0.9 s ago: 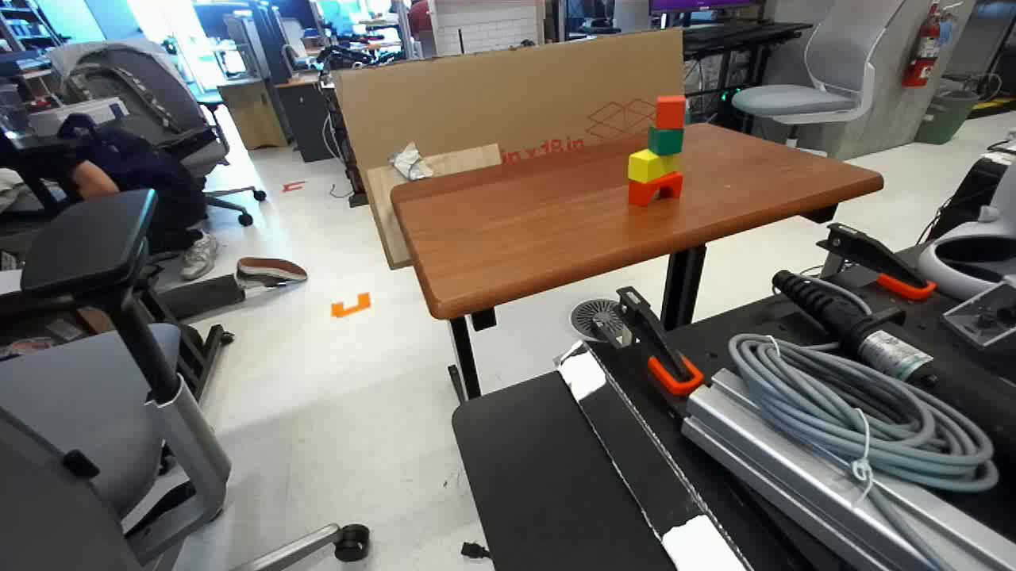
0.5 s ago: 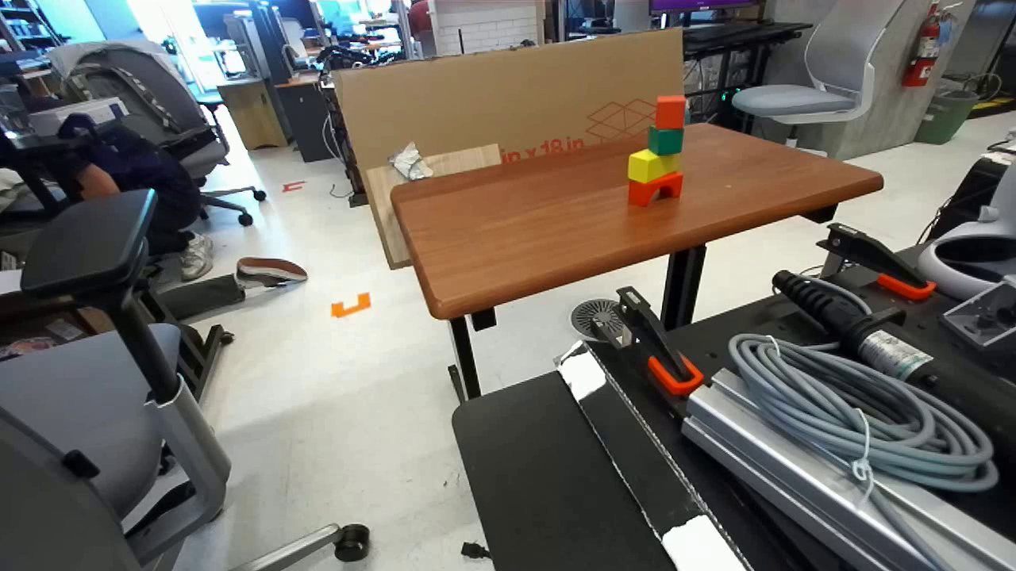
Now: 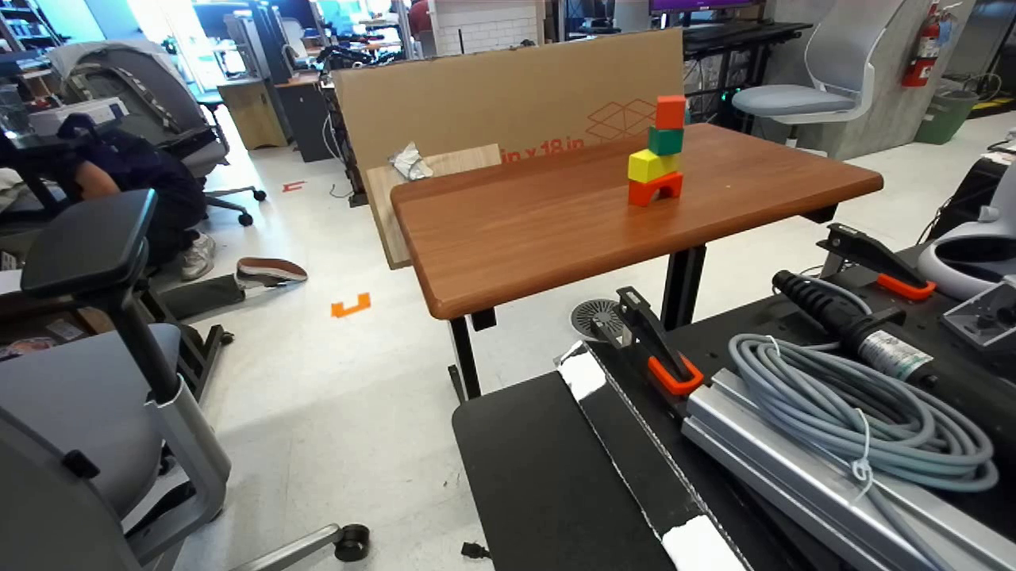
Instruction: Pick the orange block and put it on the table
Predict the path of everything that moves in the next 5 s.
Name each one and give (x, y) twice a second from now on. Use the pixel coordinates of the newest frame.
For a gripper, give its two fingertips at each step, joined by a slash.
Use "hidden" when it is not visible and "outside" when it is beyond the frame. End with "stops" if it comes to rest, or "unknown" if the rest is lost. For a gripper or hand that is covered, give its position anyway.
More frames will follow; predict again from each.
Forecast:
orange cube block: (670, 113) (670, 113) (670, 113) (670, 113) (670, 113) (670, 112) (679, 98) (688, 76) (691, 86) (670, 117) (655, 136)
gripper: outside (765, 15)/(686, 20) (734, 84)/(657, 92) (713, 99)/(639, 106) (689, 115)/(638, 122) (683, 119)/(657, 123) (691, 107)/(666, 113) (710, 63)/(686, 69) (712, 79)/(692, 84) (679, 125)/(661, 130) (665, 142)/(648, 147)

